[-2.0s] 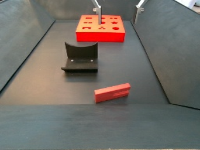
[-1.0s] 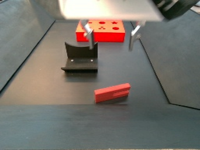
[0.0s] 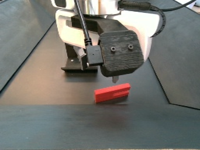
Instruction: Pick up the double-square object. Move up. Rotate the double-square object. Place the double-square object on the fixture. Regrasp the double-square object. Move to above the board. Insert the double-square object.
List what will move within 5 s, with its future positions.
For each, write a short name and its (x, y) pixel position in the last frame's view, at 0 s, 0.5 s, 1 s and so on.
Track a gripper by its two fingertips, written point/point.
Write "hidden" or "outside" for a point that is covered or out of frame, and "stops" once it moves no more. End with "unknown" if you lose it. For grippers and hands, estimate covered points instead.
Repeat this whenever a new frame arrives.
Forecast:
red double-square peg: (112, 93) (112, 93) (112, 93) (110, 93) (111, 92) (112, 90) (115, 78) (125, 57) (132, 43) (133, 43) (134, 44)
gripper: (87, 69)/(114, 79) (95, 80)/(122, 91) (95, 88)/(118, 101) (100, 91)/(110, 97) (102, 90)/(112, 96) (103, 89)/(112, 95) (104, 78)/(115, 84) (118, 55)/(130, 60) (122, 45)/(133, 49) (124, 44)/(131, 49) (125, 44)/(129, 50)

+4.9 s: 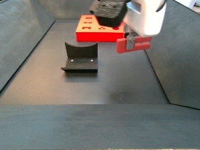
red double-square peg: (134, 44) (135, 45) (135, 46) (134, 47) (132, 47) (131, 48) (129, 56) (127, 67) (126, 72) stops
gripper: (125, 44)/(130, 50) (127, 44)/(128, 50) (129, 44)/(125, 49) (131, 45)/(123, 49) (132, 45)/(122, 48) (133, 46)/(121, 47) (132, 53)/(121, 53) (130, 65)/(119, 66) (129, 70)/(118, 70) (129, 70)/(118, 70) (135, 67)/(112, 67)

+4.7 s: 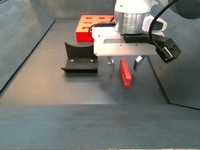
gripper: (133, 70)/(114, 70) (136, 61)/(112, 62) (140, 48)/(114, 48) (140, 44)/(116, 49) (137, 43)/(119, 51) (133, 42)/(123, 53) (128, 41)/(128, 54) (124, 41)/(133, 54) (120, 42)/(138, 53) (117, 43)/(141, 51) (115, 45)/(142, 49)

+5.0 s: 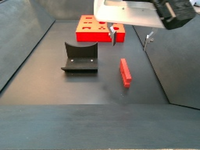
red double-square peg: (126, 73) (126, 73) (126, 73) (126, 73) (125, 73) (126, 67) (128, 55) (131, 41) (133, 21) (118, 11) (104, 6)
gripper: (115, 45)/(142, 49) (115, 46)/(142, 47) (115, 52)/(140, 52) (114, 64)/(138, 64) (112, 72)/(135, 72) (119, 67)/(129, 67) (120, 58)/(131, 58) (122, 43)/(134, 44) (125, 25)/(138, 25) (110, 14)/(121, 15) (97, 10)/(107, 11)

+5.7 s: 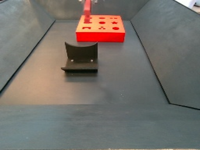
red double-square peg: (87, 7) (79, 15) (80, 16) (81, 30) (81, 45) (81, 52) stops
gripper: (83, 10)/(93, 11) (74, 14)/(86, 15) (74, 13)/(86, 14) (75, 23)/(87, 23) (76, 43)/(86, 42) (75, 48)/(85, 48) (68, 44)/(90, 44) (64, 26)/(89, 26) (64, 9)/(90, 8) (66, 5)/(91, 3) (65, 6)/(91, 3)

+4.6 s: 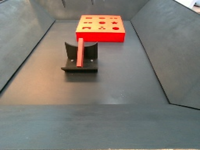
red double-square peg: (80, 53) (80, 53) (80, 53) (80, 53) (80, 53) (80, 53) (80, 53) (80, 53) (80, 51) (79, 44) (78, 33)
gripper: (65, 5)/(91, 3) (65, 7)/(92, 3) (65, 7)/(92, 4) (65, 5)/(93, 4) (65, 4)/(93, 3) (66, 11)/(94, 10) (70, 31)/(95, 29) (71, 45)/(94, 43) (71, 51)/(93, 49) (76, 48)/(86, 47) (74, 31)/(85, 31)

